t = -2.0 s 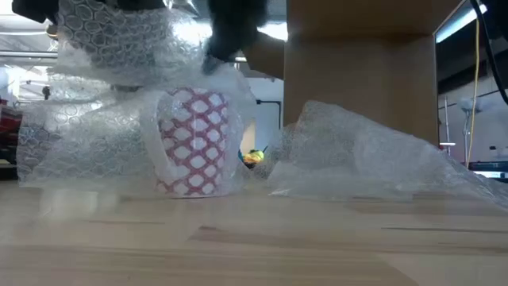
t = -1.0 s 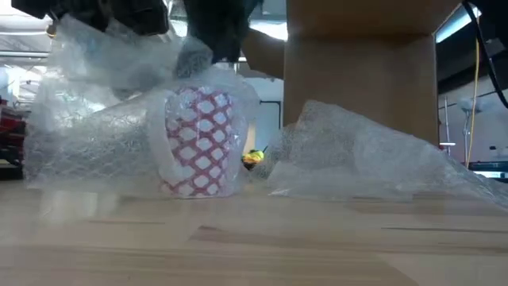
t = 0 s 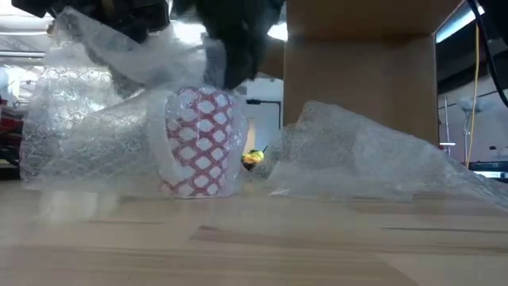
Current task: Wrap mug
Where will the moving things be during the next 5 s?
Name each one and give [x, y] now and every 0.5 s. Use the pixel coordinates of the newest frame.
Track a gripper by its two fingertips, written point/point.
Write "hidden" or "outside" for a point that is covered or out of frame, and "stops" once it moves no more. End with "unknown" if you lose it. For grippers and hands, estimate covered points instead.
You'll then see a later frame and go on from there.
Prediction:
clear bubble wrap sheet: [129, 116] [127, 116] [125, 117] [133, 119] [137, 123] [152, 133] stops
left gripper: [130, 96]/[136, 94] [134, 96]/[140, 94] [138, 96]/[144, 94] [136, 98]/[142, 95] [141, 99]/[147, 96] [161, 103]/[168, 101] [162, 103]/[169, 101] [163, 103]/[169, 101] [161, 103]/[167, 101] [159, 103]/[165, 100] [149, 104]/[169, 100]
right gripper: [213, 97]/[220, 98] [211, 107]/[218, 108] [209, 118]/[216, 119] [210, 82]/[218, 82] [195, 83]/[202, 84] [210, 115]/[217, 116] [234, 97]/[240, 99] [221, 88]/[227, 90] [212, 98]/[218, 99] [206, 112]/[213, 113] [202, 117]/[210, 118]

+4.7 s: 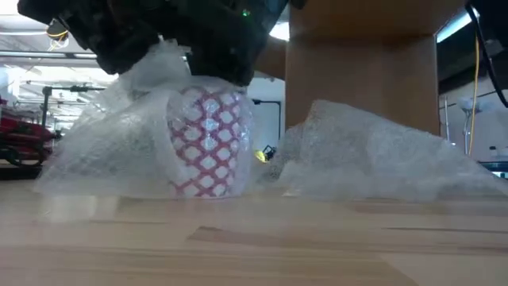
red and white patterned mug: [202, 143] [202, 143] [201, 143] [197, 142] [203, 142] [204, 142] [208, 142] [213, 143] [213, 143] [212, 143] [217, 143]
clear bubble wrap sheet: [153, 133] [154, 133] [155, 133] [157, 130] [162, 130] [164, 130] [180, 134] [190, 135] [194, 134] [196, 132] [204, 132]
left gripper: [158, 102]/[164, 100] [142, 105]/[173, 100] [134, 106]/[175, 100] [153, 104]/[160, 101] [161, 107]/[168, 104] [163, 108]/[169, 106] [170, 116]/[176, 113] [177, 119]/[183, 117] stops
right gripper: [204, 118]/[211, 118] [201, 117]/[208, 118] [198, 117]/[206, 117] [197, 111]/[204, 112] [204, 86]/[211, 88] [199, 60]/[206, 62] [209, 91]/[216, 92] [212, 114]/[219, 115] [217, 112]/[224, 113] [224, 105]/[231, 106] [218, 122]/[225, 122]

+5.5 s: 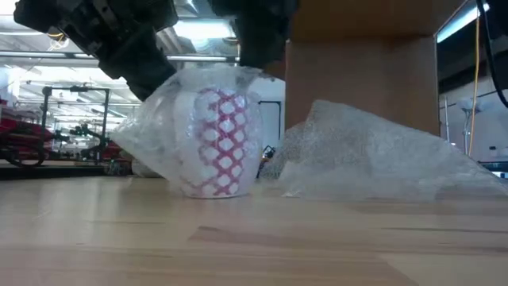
red and white patterned mug: [213, 143] [213, 143] [210, 143] [211, 142] [218, 142] [221, 142] [222, 142] [225, 141] [227, 145] [226, 155] [214, 150]
clear bubble wrap sheet: [197, 131] [197, 131] [193, 130] [192, 130] [197, 131] [199, 131] [201, 133] [205, 133] [210, 136] [217, 148] [201, 136]
left gripper: [171, 120]/[178, 118] [172, 120]/[178, 118] [166, 118]/[172, 115] [165, 116]/[172, 113] [169, 116]/[175, 113] [169, 116]/[175, 114] [179, 117]/[185, 115] [188, 121]/[194, 118] [188, 129]/[194, 126] [180, 142]/[187, 139] [175, 133]/[182, 130]
right gripper: [240, 86]/[246, 87] [251, 118]/[257, 120] [238, 106]/[244, 108] [223, 103]/[231, 104] [225, 102]/[232, 103] [225, 96]/[232, 96] [222, 108]/[229, 109] [225, 111]/[233, 112] [230, 103]/[237, 104] [229, 98]/[235, 99] [250, 125]/[256, 127]

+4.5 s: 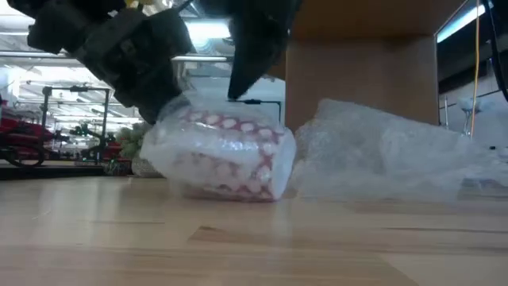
red and white patterned mug: [226, 155] [214, 150] [198, 142] [185, 138] [180, 138] [184, 138] [193, 138] [196, 139] stops
clear bubble wrap sheet: [217, 148] [201, 136] [170, 130] [161, 130] [165, 132] [175, 131] [185, 131] stops
left gripper: [180, 142]/[187, 139] [175, 133]/[182, 130] [184, 116]/[190, 113] [173, 107]/[180, 105] [170, 110]/[176, 107] [178, 108]/[185, 106] [179, 111]/[185, 109] [172, 102]/[187, 97] [166, 79]/[194, 70] [165, 65]/[202, 51] [179, 84]/[207, 69]
right gripper: [229, 98]/[235, 99] [250, 125]/[256, 127] [241, 158]/[247, 161] [243, 108]/[249, 110] [215, 91]/[221, 93] [208, 96]/[215, 98] [215, 98]/[222, 100] [229, 82]/[236, 84] [253, 58]/[259, 60] [284, 45]/[290, 47] [327, 73]/[335, 74]

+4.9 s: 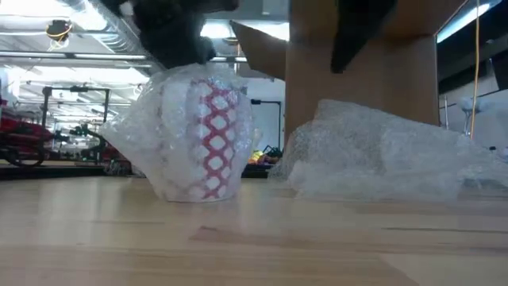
red and white patterned mug: [198, 140] [194, 139] [188, 138] [180, 136] [172, 135] [165, 136] stops
clear bubble wrap sheet: [187, 132] [177, 131] [167, 131] [154, 130] [148, 129] [156, 129] [164, 127] stops
left gripper: [179, 81]/[210, 64] [180, 97]/[196, 90] [179, 104]/[187, 104] [177, 99]/[185, 99] [175, 95]/[183, 95] [169, 89]/[177, 89] [175, 79]/[183, 79] [173, 84]/[181, 84] [174, 90]/[182, 89] [191, 71]/[199, 70] [168, 90]/[176, 89]
right gripper: [332, 71]/[341, 72] [307, 78]/[315, 81] [277, 88]/[284, 93] [240, 95]/[244, 101] [211, 89]/[216, 95] [193, 82]/[197, 88] stops

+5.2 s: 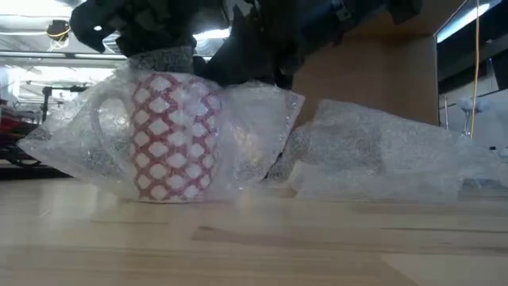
red and white patterned mug: [167, 137] [167, 137] [167, 137] [167, 137] [167, 137] [167, 137] [167, 137] [167, 137] [166, 111] hidden hidden
clear bubble wrap sheet: [163, 129] [163, 129] [163, 129] [165, 132] [165, 133] [165, 133] [165, 133] [167, 133] [162, 107] hidden hidden
left gripper: [164, 98]/[171, 98] [182, 49]/[189, 46] [171, 90]/[190, 74] [164, 106]/[176, 101] [174, 76]/[181, 74] [164, 41]/[172, 38] [129, 49]/[166, 69] [138, 127]/[189, 107] [148, 105]/[198, 85] outside outside
right gripper: [191, 82]/[196, 88] [191, 82]/[196, 88] [191, 82]/[196, 88] [191, 82]/[195, 88] [190, 82]/[195, 88] [190, 82]/[195, 88] [190, 82]/[195, 88] [190, 82]/[195, 88] [231, 37]/[237, 45] [280, 32]/[285, 40] [334, 53]/[339, 61]

